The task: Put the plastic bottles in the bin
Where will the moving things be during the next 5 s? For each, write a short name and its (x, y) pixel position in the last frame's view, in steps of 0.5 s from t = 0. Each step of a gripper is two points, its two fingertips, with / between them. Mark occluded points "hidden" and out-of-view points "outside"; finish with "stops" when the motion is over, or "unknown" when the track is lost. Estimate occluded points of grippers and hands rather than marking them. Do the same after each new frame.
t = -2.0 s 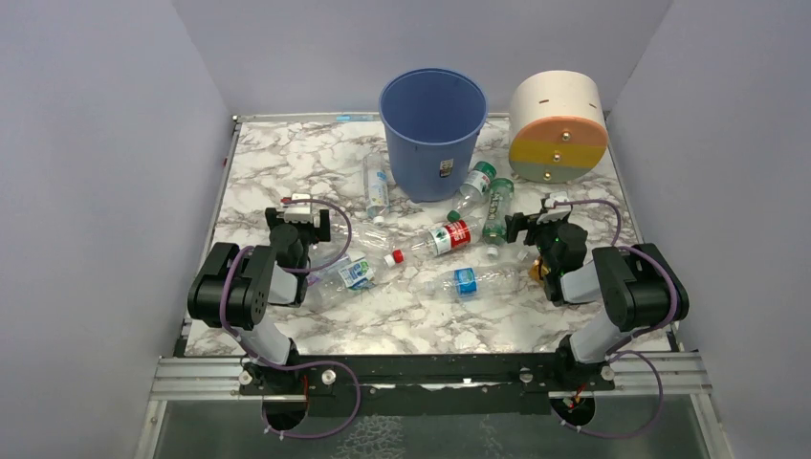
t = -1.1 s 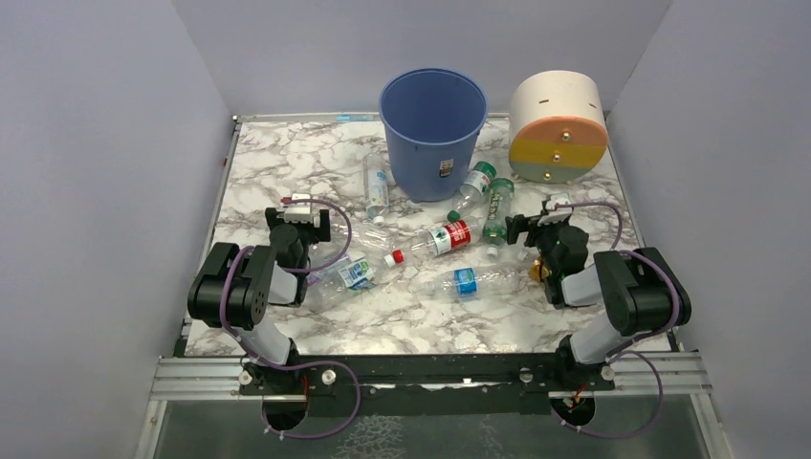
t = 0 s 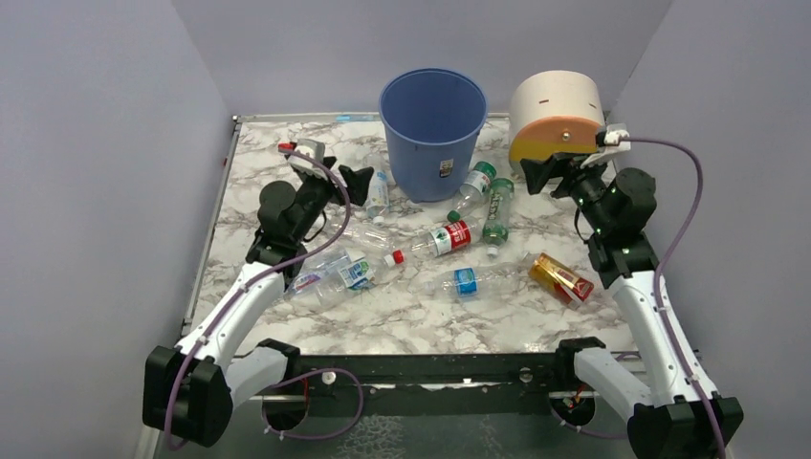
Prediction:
clear bottle with blue label: (471, 282) (471, 282) (471, 282) (471, 282) (472, 281) (474, 277) (473, 272) (474, 267) (473, 241) (472, 206) (469, 170)
robot's left gripper: (335, 156)/(370, 167) (339, 165)/(372, 170) (362, 226)/(387, 226) (415, 247)/(439, 255) (443, 257)/(469, 279) (458, 272)/(480, 298) (457, 279)/(473, 300) (461, 281)/(471, 293) (466, 247)/(476, 261) (460, 206)/(472, 219) (454, 181)/(467, 194)
robot's right gripper: (524, 159)/(560, 153) (504, 182)/(527, 176) (480, 237)/(493, 243) (486, 253)/(504, 261) (499, 225)/(519, 235) (506, 224)/(527, 233) (504, 230)/(525, 239) (504, 231)/(526, 240) (506, 227)/(526, 235) (516, 213)/(537, 218) (517, 204)/(537, 210)

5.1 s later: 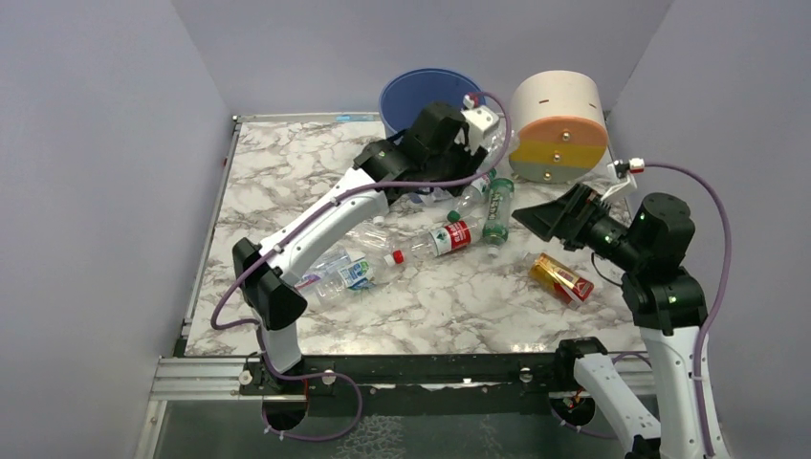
clear bottle with blue label: (469, 165) (455, 98) (438, 84) (427, 84) (430, 93) (443, 136) stops
robot's left gripper: (454, 168)/(468, 180) (436, 99)/(453, 110) (415, 70)/(432, 78) (412, 84)/(430, 92) (405, 83)/(435, 96) (395, 84)/(431, 101) (383, 135)/(416, 156) (392, 210)/(419, 226) (415, 242)/(443, 260) (412, 240)/(442, 258) (420, 236)/(449, 256)
robot's right gripper: (515, 210)/(535, 217) (503, 249)/(522, 258) (500, 255)/(519, 263) (499, 257)/(517, 265) (497, 260)/(515, 268) (496, 260)/(514, 268) stops

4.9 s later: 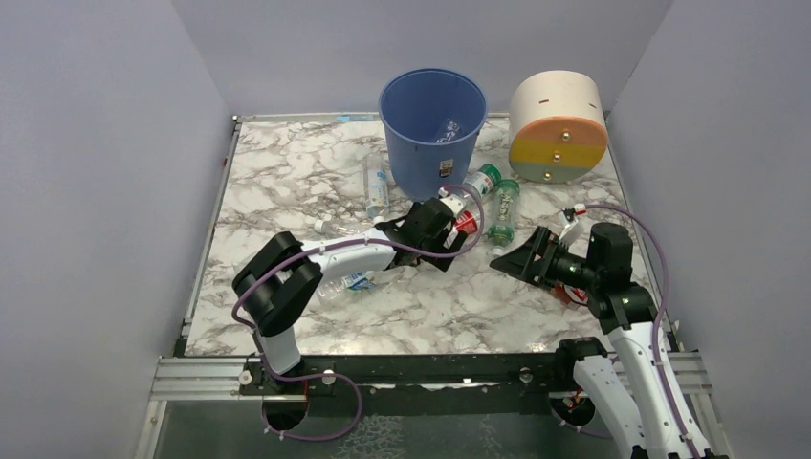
clear bottle with red label: (447, 235) (451, 240) (454, 242) (454, 242) (451, 240) (452, 218) (456, 182) (451, 125) (446, 68) (439, 87) (431, 124)
robot's left gripper: (420, 236)/(448, 256) (425, 233)/(452, 255) (429, 241)/(451, 260) (432, 245)/(449, 259) (428, 245)/(444, 258) (423, 228)/(441, 241) (428, 197)/(449, 211) (436, 147)/(460, 163) (411, 86)/(436, 98) (409, 72)/(433, 83) (400, 71)/(432, 85)

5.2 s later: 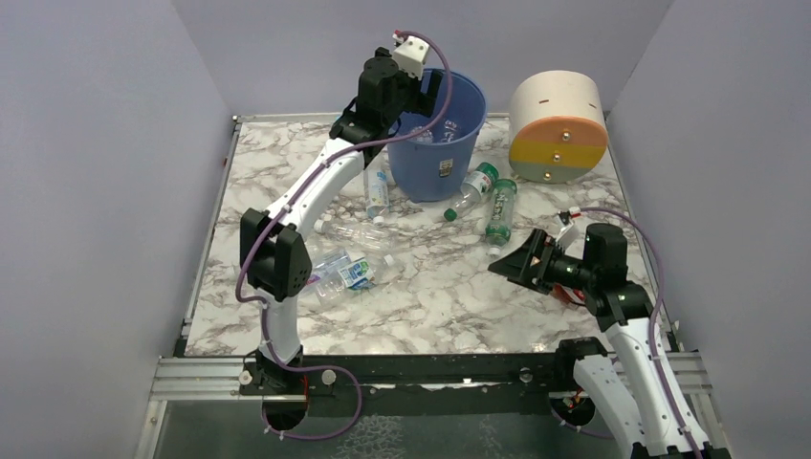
green bottle with white cap: (501, 214) (501, 214) (501, 214) (501, 215) (501, 216) (500, 218) (501, 219) (507, 219) (504, 239) (487, 261) (465, 277)
robot's left gripper: (397, 71)/(432, 85) (381, 101)/(419, 112) (397, 218)/(427, 225) (415, 251)/(444, 263) (410, 274)/(438, 287) (410, 271)/(438, 283) (411, 270)/(440, 281) (412, 269)/(441, 279) (417, 266)/(445, 275) (417, 262)/(445, 271) (406, 249)/(437, 259)
robot's right gripper: (490, 266)/(507, 276) (498, 242)/(521, 252) (504, 226)/(532, 237) (499, 215)/(526, 226) (491, 211)/(517, 222) (483, 216)/(505, 223) (489, 222)/(506, 227) (496, 225)/(512, 229) (495, 247)/(508, 249) (480, 266)/(491, 268) (459, 285)/(469, 284)

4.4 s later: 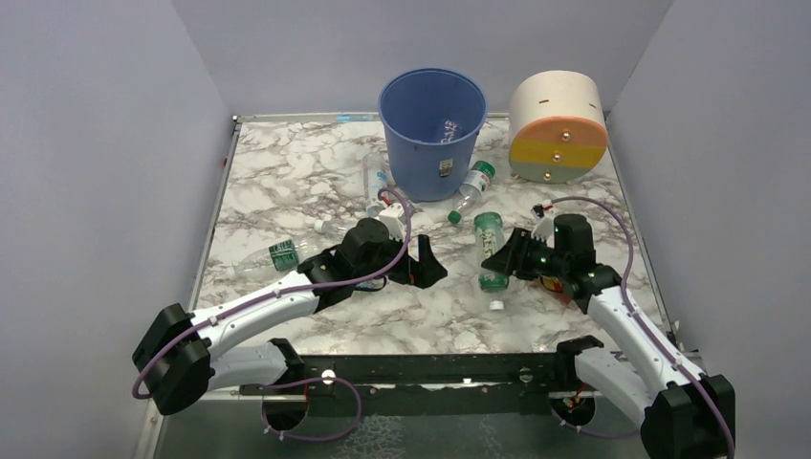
green bottle with white cap: (492, 257) (469, 274) (452, 276) (441, 254) (430, 227) (412, 188) (403, 153) (418, 105) (434, 65) (447, 77) (454, 124)
robot's left gripper: (419, 263)/(447, 272) (409, 250)/(439, 260) (402, 247)/(433, 257) (383, 245)/(416, 254) (378, 248)/(411, 257) (375, 252)/(407, 260) (375, 254)/(407, 262) (376, 254)/(408, 262) stops
robot's right gripper: (483, 264)/(494, 266) (464, 280)/(474, 280) (446, 293)/(457, 291) (440, 272)/(450, 270) (426, 242)/(437, 238) (407, 202)/(419, 197) (395, 169)/(409, 162) (418, 111)/(434, 109) (420, 75)/(438, 74) (436, 79)/(459, 77) (437, 84)/(464, 82)

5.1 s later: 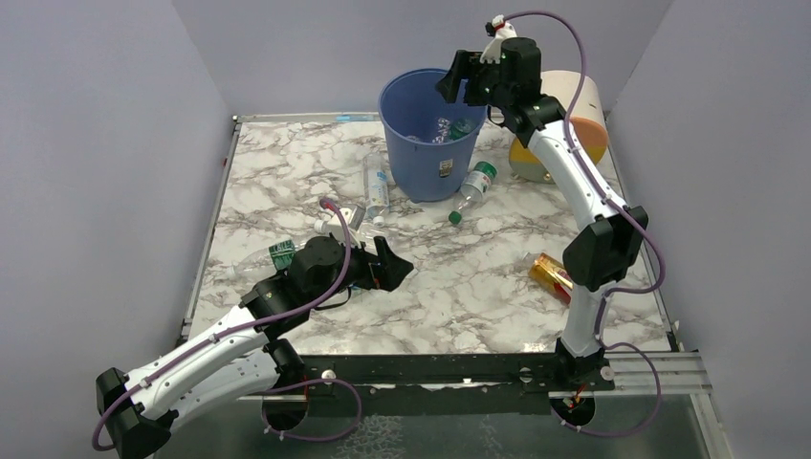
robot's left gripper: (381, 258)/(411, 265) (389, 258)/(419, 267) (415, 262)/(443, 273) (460, 259)/(487, 275) (514, 258)/(535, 285) (563, 256)/(584, 279) (552, 267)/(573, 289) (528, 272)/(549, 296) (525, 270)/(546, 295) (531, 274)/(546, 292) (531, 275)/(546, 293)
robot's right gripper: (437, 85)/(464, 84) (462, 97)/(494, 95) (476, 168)/(506, 170) (496, 186)/(524, 190) (499, 187)/(526, 189) (505, 189)/(530, 190) (505, 193)/(530, 194) (503, 196)/(528, 197) (502, 198)/(527, 199) stops

